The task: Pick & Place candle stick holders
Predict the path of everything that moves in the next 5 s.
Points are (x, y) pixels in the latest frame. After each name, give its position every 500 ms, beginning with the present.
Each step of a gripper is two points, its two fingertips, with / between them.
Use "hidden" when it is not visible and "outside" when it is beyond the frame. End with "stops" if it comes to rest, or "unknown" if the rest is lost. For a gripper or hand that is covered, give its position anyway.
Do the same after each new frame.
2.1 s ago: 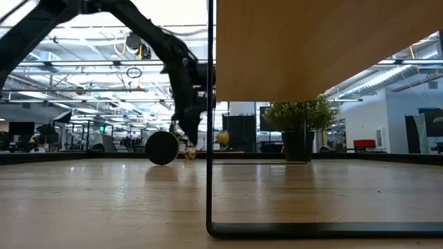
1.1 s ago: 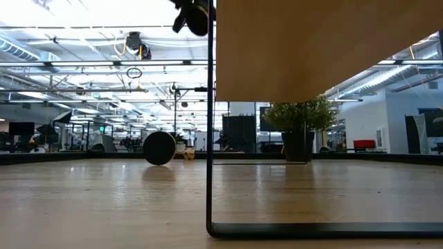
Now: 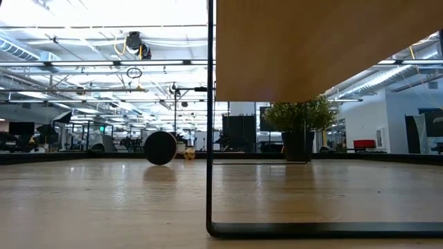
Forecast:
robot's left gripper: outside outside outside outside outside outside outside (310, 7)/(312, 2) (307, 7)/(310, 2) (302, 13)/outside (297, 11)/outside

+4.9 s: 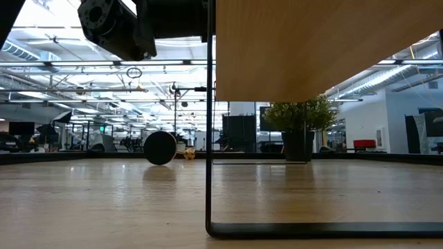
robot's left gripper: (298, 12)/outside outside (259, 12)/outside outside outside outside outside outside outside outside outside

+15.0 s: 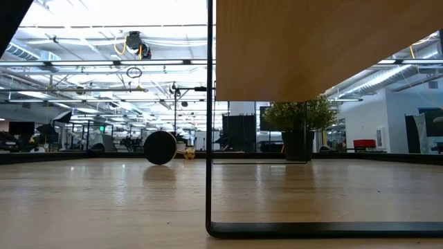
robot's right gripper: outside outside outside outside outside outside outside outside/(354, 31) (365, 9)/(354, 41) (362, 20)/(352, 50) (373, 22)/(360, 52)

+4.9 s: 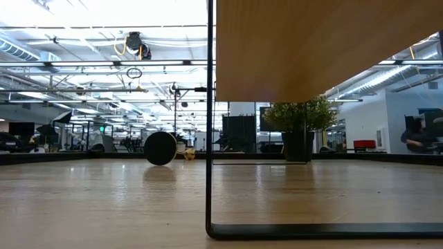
robot's left gripper: outside outside outside outside outside outside outside outside outside outside (164, 80)/(178, 75)
robot's right gripper: (372, 21)/(359, 51) (377, 21)/(362, 52) (383, 13)/(365, 48) (383, 12)/(365, 49) outside/(358, 40) (366, 1)/(352, 43) outside/(351, 45) outside/(345, 24) outside outside outside

